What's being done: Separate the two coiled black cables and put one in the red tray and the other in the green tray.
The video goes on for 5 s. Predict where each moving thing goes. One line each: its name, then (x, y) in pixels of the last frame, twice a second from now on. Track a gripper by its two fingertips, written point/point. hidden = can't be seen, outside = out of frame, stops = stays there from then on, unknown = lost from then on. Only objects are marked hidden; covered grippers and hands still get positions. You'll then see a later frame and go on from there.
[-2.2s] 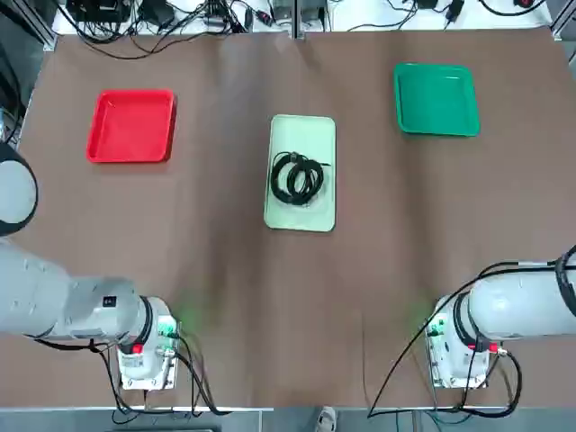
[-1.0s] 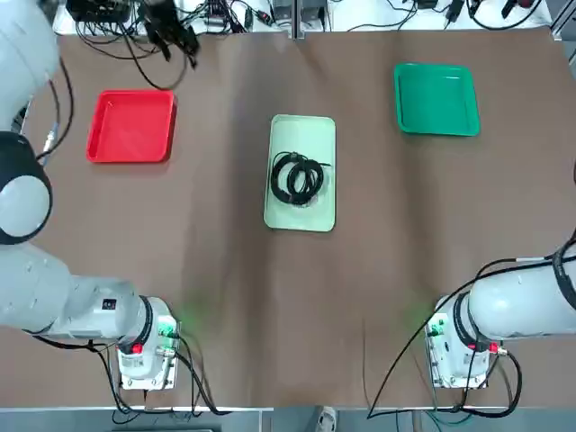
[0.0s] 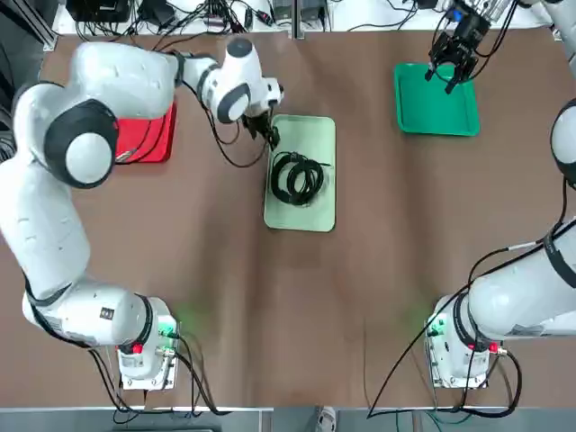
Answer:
large coiled black cable: (294, 178) (294, 178) (294, 178) (294, 178) (295, 172) (295, 162) (297, 142) (301, 130) (310, 113) (317, 108) (321, 107)
small coiled black cable: (305, 178) (305, 178) (305, 178) (305, 178) (306, 172) (307, 161) (308, 138) (314, 125) (324, 107) (330, 102) (334, 102)
left gripper: (261, 144)/(274, 151) (273, 159)/(285, 161) (275, 160)/(287, 161) (279, 164)/(286, 163) (280, 159)/(286, 157) (281, 149)/(286, 146) (280, 124)/(286, 121) (283, 109)/(289, 106) (291, 93)/(296, 90) (298, 91)/(303, 87) (301, 91)/(306, 87)
right gripper: (427, 80)/(447, 93) (429, 98)/(446, 113) (428, 101)/(445, 117) (428, 102)/(445, 117) (420, 95)/(434, 114) (406, 88)/(418, 111) (381, 90)/(390, 115) (372, 97)/(377, 121) (360, 100)/(361, 124) (359, 93)/(359, 121) (352, 92)/(353, 117)

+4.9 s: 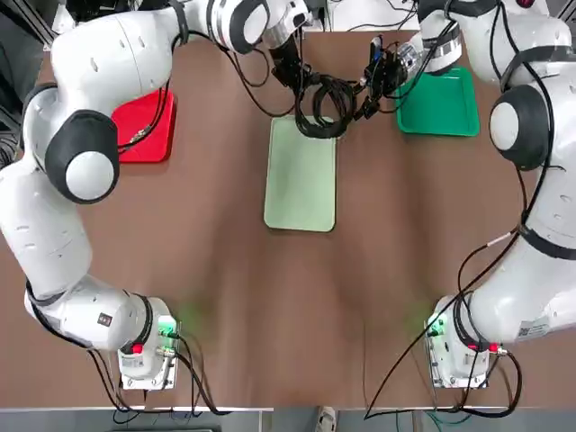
large coiled black cable: (320, 107) (321, 105) (319, 106) (316, 108) (290, 101) (249, 89) (193, 84) (140, 91) (127, 112) (132, 123) (132, 123)
small coiled black cable: (334, 102) (335, 102) (345, 102) (359, 102) (382, 102) (409, 101) (428, 100) (434, 102) (430, 104) stops
left gripper: (301, 91)/(306, 87) (301, 91)/(307, 87) (299, 92)/(305, 88) (296, 93)/(301, 89) (270, 87)/(275, 83) (229, 76)/(234, 72) (172, 73)/(177, 69) (118, 78)/(124, 75) (102, 90)/(109, 87) (95, 75)/(115, 75) (87, 53)/(116, 56)
right gripper: (353, 91)/(354, 119) (350, 94)/(350, 109) (357, 96)/(359, 104) (373, 96)/(374, 103) (395, 93)/(397, 99) (423, 88)/(425, 94) (441, 89)/(444, 94) (448, 93)/(451, 99) (447, 93)/(455, 99) (473, 66)/(488, 72) (498, 41)/(514, 48)

